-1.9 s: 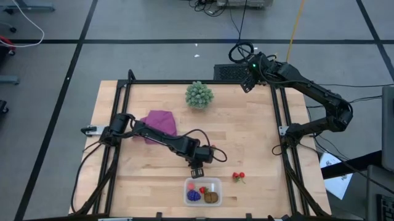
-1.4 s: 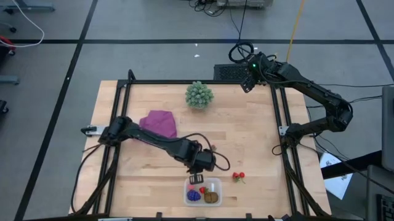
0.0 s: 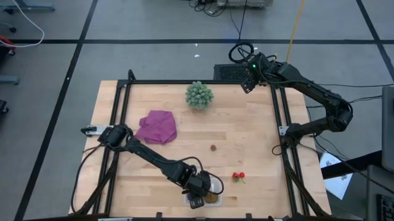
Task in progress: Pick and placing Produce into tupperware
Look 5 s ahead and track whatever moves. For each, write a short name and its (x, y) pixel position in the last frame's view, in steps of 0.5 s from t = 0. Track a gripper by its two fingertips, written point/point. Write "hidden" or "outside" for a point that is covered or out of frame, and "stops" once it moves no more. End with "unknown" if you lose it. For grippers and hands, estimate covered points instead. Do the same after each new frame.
robot's left gripper: (200, 189)/(201, 194) (200, 188)/(201, 193) (200, 186)/(202, 193) (203, 185)/(205, 195) (194, 154)/(194, 165) (180, 133)/(181, 142) (163, 128)/(167, 137) stops
robot's right gripper: (248, 81)/(258, 74) (248, 81)/(258, 74) (248, 81)/(258, 74) (248, 81)/(257, 75) (241, 93)/(249, 87) (240, 114)/(246, 105) (238, 141)/(242, 131) (229, 149)/(232, 140) (230, 150)/(230, 141) (241, 175)/(241, 165) (238, 184)/(238, 174)

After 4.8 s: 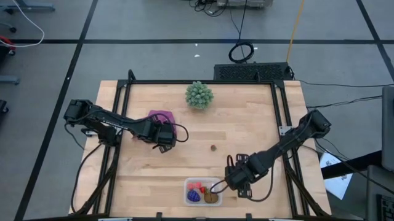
robot's right gripper: (239, 184)/(239, 174) (239, 180)/(239, 170) (235, 181)/(236, 172) (234, 179)/(236, 169) (232, 177)/(238, 168) (233, 179)/(240, 171) stops

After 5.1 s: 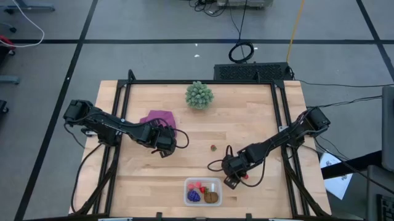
robot's right gripper: (232, 182)/(234, 179) (226, 179)/(228, 177) (218, 183)/(219, 180) (205, 195)/(206, 191) (211, 194)/(213, 190) (210, 194)/(211, 190) (207, 197)/(208, 193) (207, 198)/(208, 194) (208, 197)/(209, 193) (210, 196)/(211, 191) (212, 192)/(213, 188)

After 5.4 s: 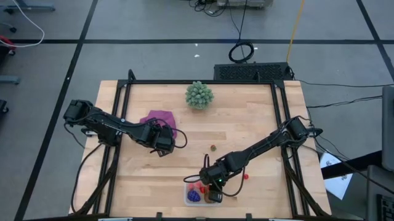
robot's right gripper: (211, 193)/(212, 189) (211, 193)/(212, 189) (210, 193)/(211, 188) (211, 189)/(211, 183) (240, 175)/(242, 170) (244, 179)/(247, 174) (244, 179)/(247, 174) (244, 179)/(247, 174) (244, 179)/(247, 174) (244, 180)/(248, 172) (247, 180)/(251, 173)

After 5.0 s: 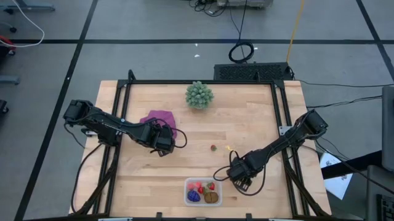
robot's right gripper: (247, 180)/(251, 173) (247, 181)/(251, 174) (245, 179)/(249, 172) (245, 178)/(249, 171) (245, 177)/(248, 172) (246, 177)/(248, 173) (230, 179)/(232, 176) (214, 184)/(215, 181) (206, 191)/(207, 186) (214, 187)/(215, 182) (212, 187)/(213, 182)

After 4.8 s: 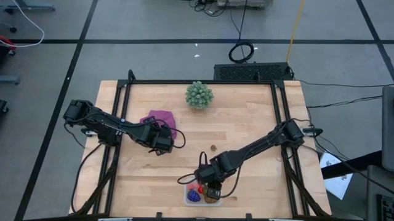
robot's left gripper: (159, 129)/(163, 137) (159, 129)/(163, 137) (159, 129)/(163, 137) (159, 129)/(163, 137) (159, 128)/(163, 137) (160, 128)/(163, 137) (160, 128)/(163, 137) (160, 128)/(163, 137) (160, 128)/(163, 137) (162, 128)/(166, 136) (171, 128)/(174, 137)
robot's right gripper: (213, 186)/(214, 181) (210, 188)/(211, 183) (212, 190)/(213, 185) (212, 190)/(213, 185) (213, 190)/(214, 186) (213, 191)/(213, 186) (212, 192)/(213, 187) (210, 194)/(210, 188) (209, 195)/(210, 188) (207, 169)/(207, 162) (214, 152)/(215, 145)

